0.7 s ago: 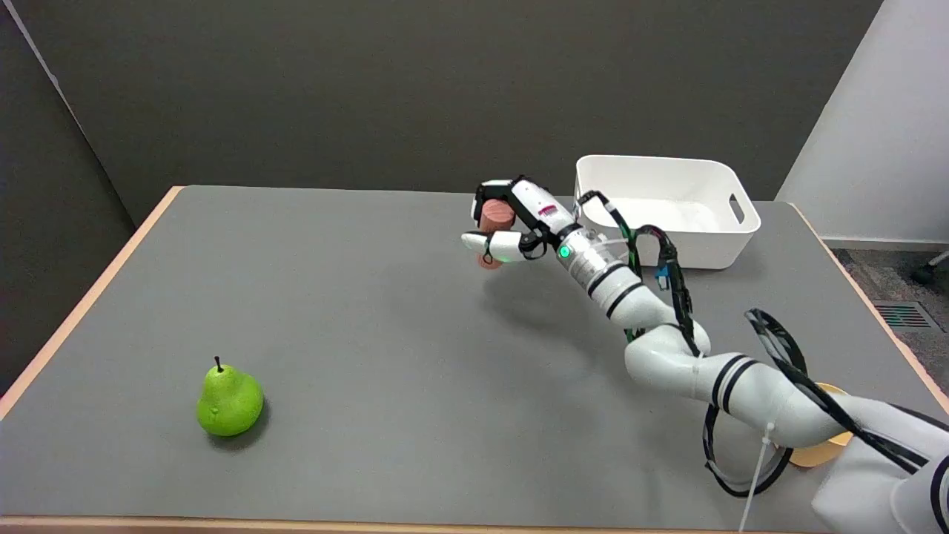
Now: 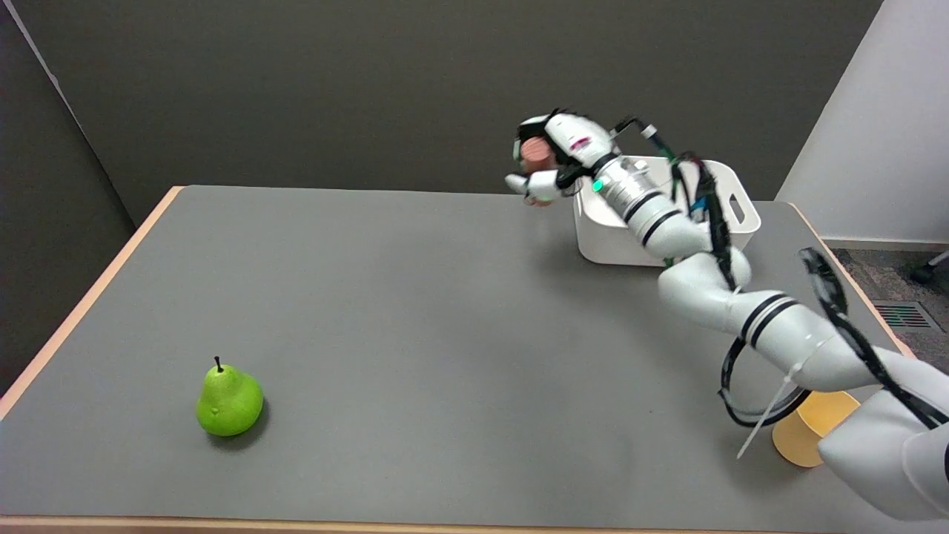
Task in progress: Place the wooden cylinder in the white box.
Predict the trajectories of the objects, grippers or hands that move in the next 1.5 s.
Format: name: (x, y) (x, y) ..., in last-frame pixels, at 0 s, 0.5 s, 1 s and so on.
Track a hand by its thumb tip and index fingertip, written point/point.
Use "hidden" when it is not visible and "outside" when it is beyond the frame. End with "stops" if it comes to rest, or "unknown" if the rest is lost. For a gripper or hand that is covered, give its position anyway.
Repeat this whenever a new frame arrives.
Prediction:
wooden cylinder: (538, 172) (621, 143) (662, 173) (665, 202)
white robot hand: (507, 179)/(517, 157) (589, 147)/(600, 127) (636, 176)/(644, 155) (642, 203)/(650, 180)

